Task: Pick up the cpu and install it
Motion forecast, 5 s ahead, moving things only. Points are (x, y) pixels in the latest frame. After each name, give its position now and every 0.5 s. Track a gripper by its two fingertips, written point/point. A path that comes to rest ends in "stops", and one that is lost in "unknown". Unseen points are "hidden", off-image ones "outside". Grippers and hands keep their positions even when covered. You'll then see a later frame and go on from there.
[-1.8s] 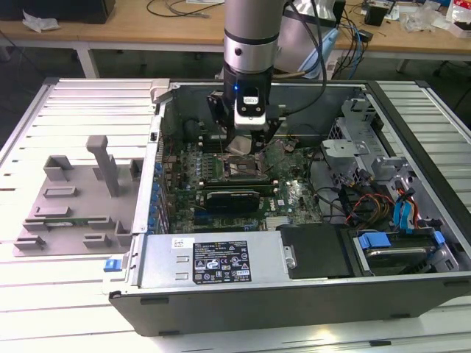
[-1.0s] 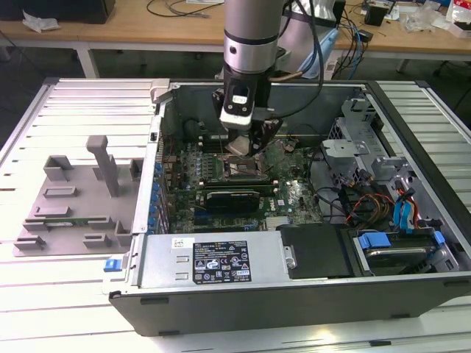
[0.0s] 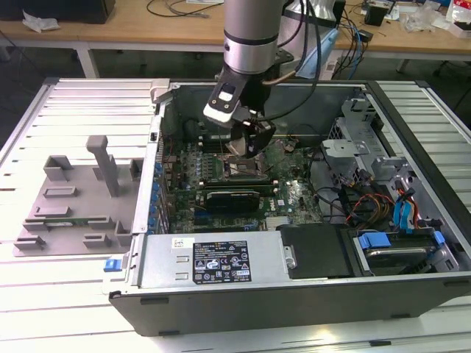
square silver CPU: (240, 146) (240, 147) (240, 147) (241, 148) (242, 149) (243, 152) (243, 155) (243, 158) (243, 160) stops
gripper: (250, 157)/(238, 143) (249, 158)/(239, 143) (247, 159)/(241, 143) (246, 159)/(242, 143) (248, 161)/(244, 145) (248, 164)/(245, 148) (248, 166)/(244, 150) (247, 168)/(244, 153) (246, 171)/(243, 156) stops

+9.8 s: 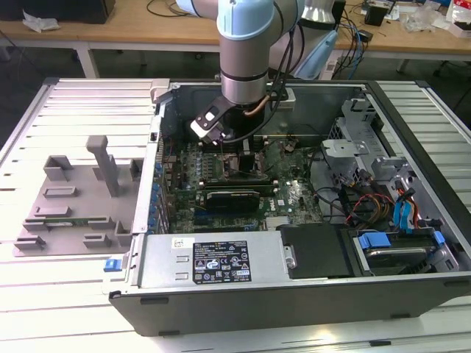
gripper: (245, 175)/(242, 160) (245, 175)/(242, 160) (245, 175)/(242, 160) (245, 175)/(242, 160) (245, 175)/(242, 158) (245, 175)/(242, 158) (245, 175)/(242, 157) (245, 173)/(242, 155) (246, 168)/(243, 151) (246, 167)/(243, 150) (244, 160)/(244, 159)

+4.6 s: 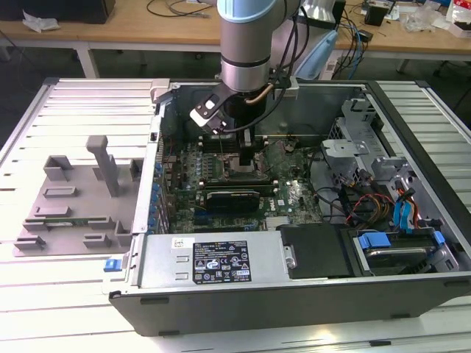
gripper: (245, 166)/(243, 152) (244, 160)/(244, 159) (242, 160)/(242, 160) (242, 163)/(242, 163) (242, 164)/(242, 164) (242, 164)/(242, 164) (242, 164)/(242, 164) (242, 165)/(242, 165) (243, 165)/(243, 165) (244, 164)/(244, 164) (244, 160)/(244, 159)

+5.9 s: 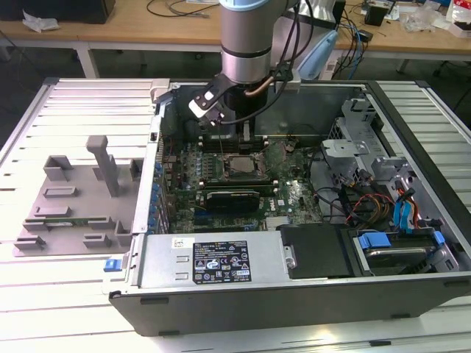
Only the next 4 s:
gripper: (245, 154)/(245, 154) (243, 153)/(243, 153) (243, 152)/(243, 152) (243, 152)/(243, 152) (243, 152)/(243, 152) (243, 152)/(243, 152) (244, 139)/(244, 139) (248, 135)/(248, 135) (260, 135)/(260, 135)

